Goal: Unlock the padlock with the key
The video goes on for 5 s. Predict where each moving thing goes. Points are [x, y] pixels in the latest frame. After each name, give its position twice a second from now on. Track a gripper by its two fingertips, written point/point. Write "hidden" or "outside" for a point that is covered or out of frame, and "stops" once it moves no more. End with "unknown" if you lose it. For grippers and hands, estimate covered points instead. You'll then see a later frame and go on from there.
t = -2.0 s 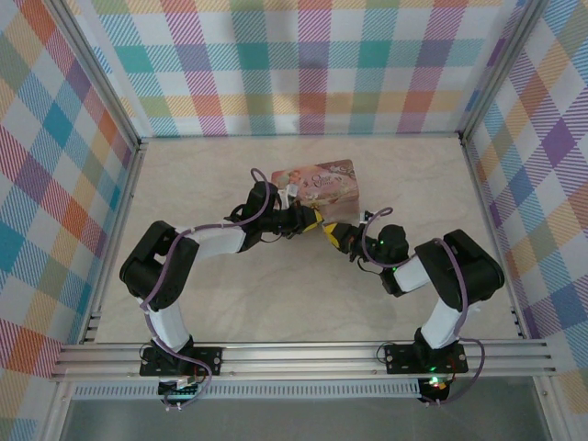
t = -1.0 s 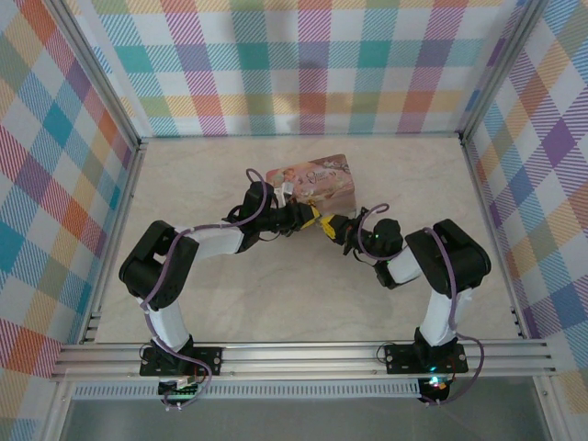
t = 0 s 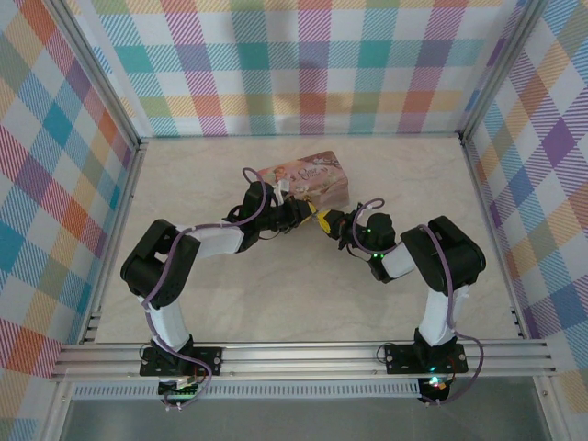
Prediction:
pink illustrated box: [304, 187] [307, 194] [314, 204] [314, 207] stops
small blue padlock with key: [314, 213] [315, 223] [320, 238] [318, 241] [318, 242] hidden hidden hidden hidden hidden hidden
robot's left gripper: [315, 213]/[316, 213] [315, 223]/[316, 223] [318, 238]/[319, 238] stops
robot's right gripper: [318, 215]/[318, 215] [318, 224]/[318, 227] [327, 250]/[329, 257] [333, 250]/[337, 256] [339, 254]/[348, 255] [323, 260]/[336, 256] [316, 251]/[329, 245] [314, 250]/[324, 245] [315, 246]/[323, 241] [320, 245]/[321, 244] [313, 246]/[324, 240]

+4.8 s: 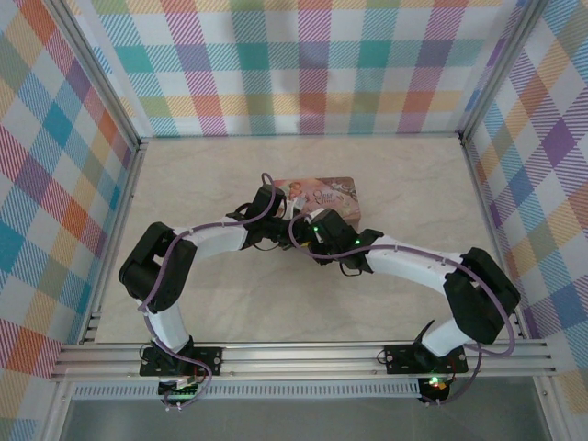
robot's left gripper: [319, 239]/[320, 239] [319, 239]/[320, 239] [319, 239]/[320, 239] [318, 240]/[319, 239] [312, 249]/[313, 249] [302, 254]/[309, 251] [290, 241]/[300, 239] [284, 247]/[295, 244] [269, 232]/[284, 228] [266, 230]/[281, 226] [264, 230]/[278, 226]
robot's right gripper: [314, 247]/[323, 242] [314, 245]/[326, 238] [314, 248]/[325, 243] [316, 248]/[324, 243] [322, 254]/[334, 249] [324, 260]/[335, 255] [321, 259]/[334, 253] [316, 245]/[330, 241] [311, 245]/[326, 241] [308, 248]/[322, 245] [306, 245]/[318, 243]

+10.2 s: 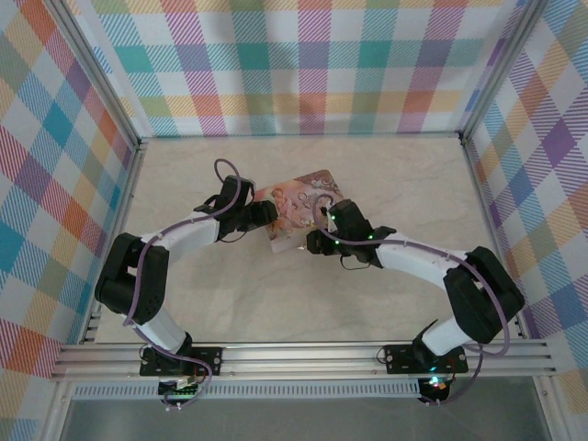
pink illustrated box: [303, 210] [303, 210] [303, 210] [298, 201] [296, 195] [294, 202] stops
robot's right gripper: [309, 242]/[321, 241] [310, 250]/[323, 248] [303, 243]/[315, 242] [299, 232]/[309, 232] [302, 227]/[303, 227] [295, 240]/[295, 240] [308, 250]/[308, 250] [307, 248]/[311, 248] [303, 253]/[316, 250] [294, 243]/[308, 239] [294, 237]/[301, 235]

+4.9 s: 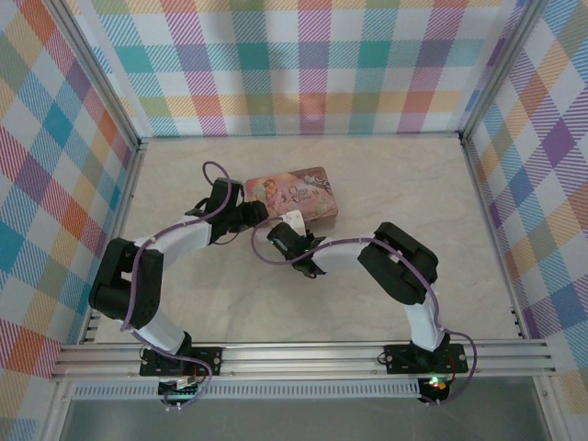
robot's left gripper: [251, 218]/[263, 213] [251, 219]/[263, 213] [251, 217]/[262, 212] [247, 225]/[258, 219] [267, 248]/[280, 245] [261, 246]/[275, 243] [254, 228]/[268, 227] [266, 244]/[281, 243] [284, 237]/[298, 236] [286, 233]/[295, 233] [287, 240]/[287, 240]
robot's right gripper: [294, 237]/[302, 235] [296, 245]/[301, 242] [292, 250]/[297, 249] [289, 251]/[298, 251] [307, 242]/[317, 241] [336, 226]/[346, 226] [347, 212]/[356, 214] [338, 214]/[347, 215] [339, 224]/[348, 225] [339, 222]/[348, 223] [339, 227]/[347, 229]

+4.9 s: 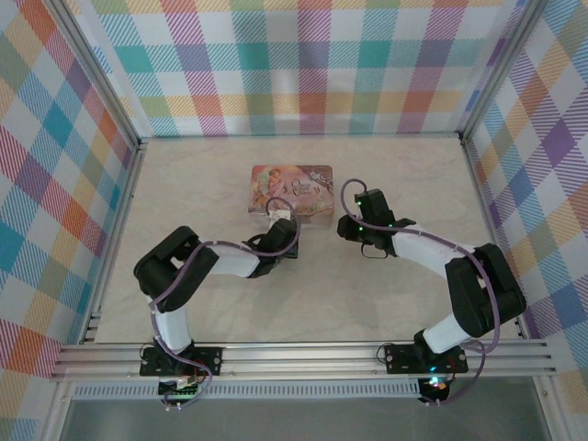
robot's left gripper: [288, 237]/[288, 237] [280, 228]/[285, 228] [257, 164]/[273, 161] [273, 159]/[287, 157] [278, 160]/[287, 160] [276, 162]/[285, 162] [276, 165]/[284, 165] [278, 167]/[285, 166] [270, 176]/[283, 175] [259, 191]/[273, 188] [255, 219]/[268, 215]
robot's right gripper: [341, 227]/[349, 228] [317, 237]/[328, 237] [296, 242]/[310, 240] [291, 237]/[305, 235] [295, 226]/[296, 226] [301, 231]/[302, 231] [303, 227]/[303, 227] [292, 218]/[293, 218] [295, 230]/[306, 227] [297, 237]/[310, 234] [290, 230]/[299, 229]

